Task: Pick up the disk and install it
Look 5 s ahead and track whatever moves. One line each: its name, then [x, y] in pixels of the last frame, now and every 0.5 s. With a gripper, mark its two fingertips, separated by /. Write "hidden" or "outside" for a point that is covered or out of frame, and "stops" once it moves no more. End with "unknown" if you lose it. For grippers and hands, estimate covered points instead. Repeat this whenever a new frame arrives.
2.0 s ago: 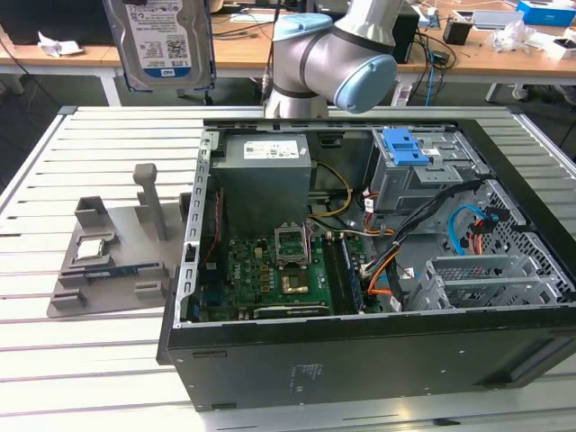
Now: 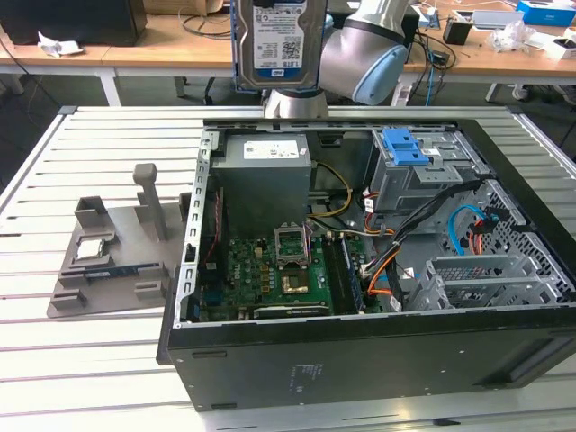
hard disk in blue caddy: [279, 25] [284, 28] [289, 31] [293, 35] [296, 40] [299, 47] [301, 54] [307, 68] [310, 75] [313, 83] [315, 90]
gripper: outside/[267, 6] [267, 0]/[269, 9] [273, 3]/[275, 12] [278, 9]/[280, 18] [281, 14]/[283, 25] [282, 20]/[284, 31] [284, 27]/[286, 39] [287, 41]/[289, 55] [289, 52]/[292, 66] [291, 58]/[294, 73] [293, 66]/[296, 82]

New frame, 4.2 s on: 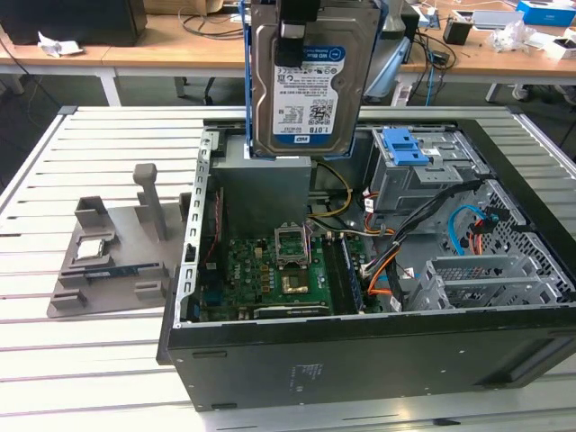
hard disk in blue caddy: [311, 78] [314, 86] [316, 93] [321, 108] [331, 123] [347, 137] [364, 151] [392, 152] [420, 153] [446, 153] [465, 154]
gripper: [290, 54]/[293, 69] [291, 61]/[294, 76] [293, 68]/[297, 85] [296, 80]/[300, 98] [303, 114]/[308, 137] [320, 123]/[326, 148] [344, 126]/[352, 151] [366, 128]/[375, 153] [396, 129]/[408, 153] [422, 130]/[435, 154] [442, 130]/[456, 154]

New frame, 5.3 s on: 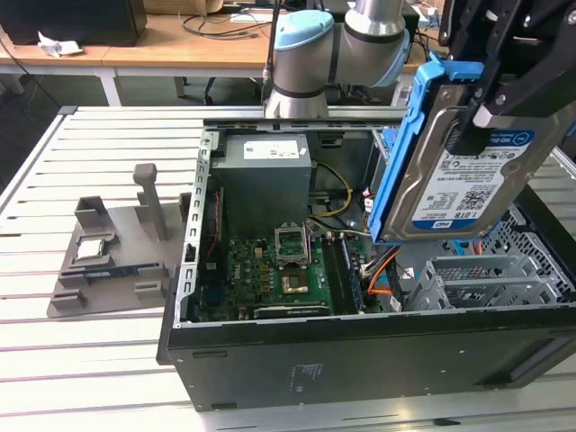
hard disk in blue caddy: [476, 154] [494, 154] [509, 155] [525, 155] [540, 156] [553, 157] [559, 160] [564, 163] [570, 166] [574, 169] [574, 174]
gripper: [452, 130]/[467, 154] [467, 130]/[483, 155] [483, 131]/[501, 155] [499, 131]/[517, 155] [514, 131]/[533, 155] [527, 132]/[547, 155] [542, 132]/[563, 156] [554, 133]/[574, 157] [569, 134]/outside outside outside

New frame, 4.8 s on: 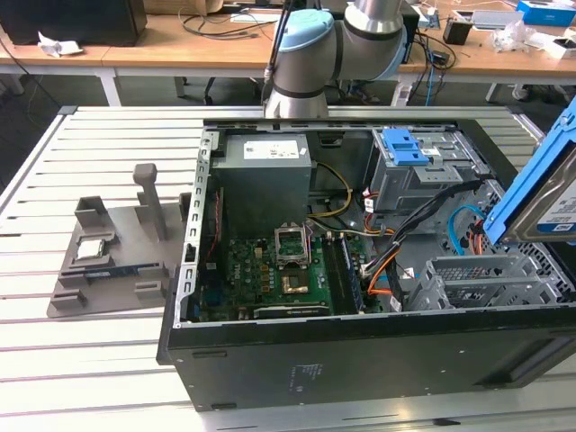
hard disk in blue caddy: [574, 171] [573, 178] [564, 187] [548, 197] [540, 201] [535, 203] [531, 204] [531, 204] [529, 206] [523, 209] [517, 215]
gripper: outside [574, 149]/outside [557, 161]/outside [541, 176]/[560, 200] [534, 180]/[552, 204] [529, 183]/[546, 206] [527, 183]/[544, 207] [527, 183]/[544, 206] [525, 186]/[542, 209] [520, 188]/[537, 212] [511, 193]/[526, 215]

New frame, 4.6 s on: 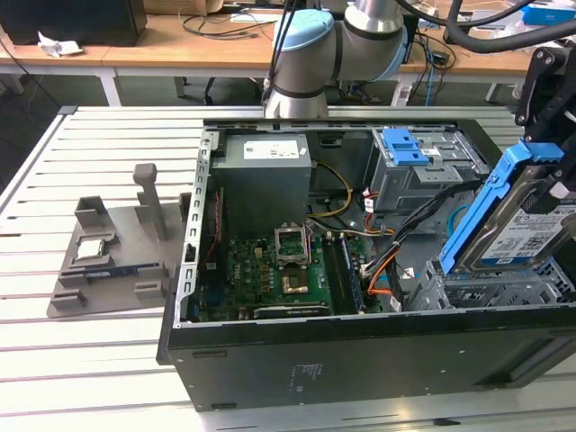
hard disk in blue caddy: [522, 210] [516, 217] [510, 224] [504, 231] [498, 238] [492, 248] [485, 262] [478, 275] [472, 288] stops
gripper: [519, 188]/[535, 211] [510, 193]/[525, 216] [505, 200]/[519, 222] [499, 208]/[513, 230] [494, 216]/[507, 238] [487, 225]/[500, 246] [484, 230]/[496, 251] [484, 230]/[496, 251] [482, 227]/[498, 255] [484, 232]/[495, 250] [489, 240]/[490, 241]

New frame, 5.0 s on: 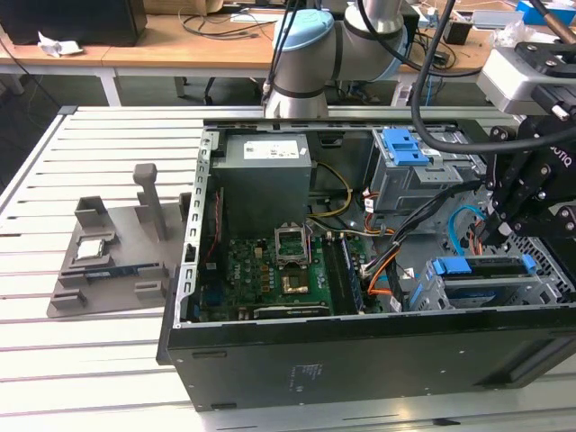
gripper: [489, 240]/[490, 241] [489, 241]/[489, 241] [491, 241]/[492, 241] [498, 238]/[498, 239] [508, 235]/[508, 235] [524, 232]/[525, 232] [530, 231]/[530, 232] [538, 230]/[538, 231] [545, 229]/[545, 229] [552, 227]/[553, 228] [553, 222]/[553, 222]

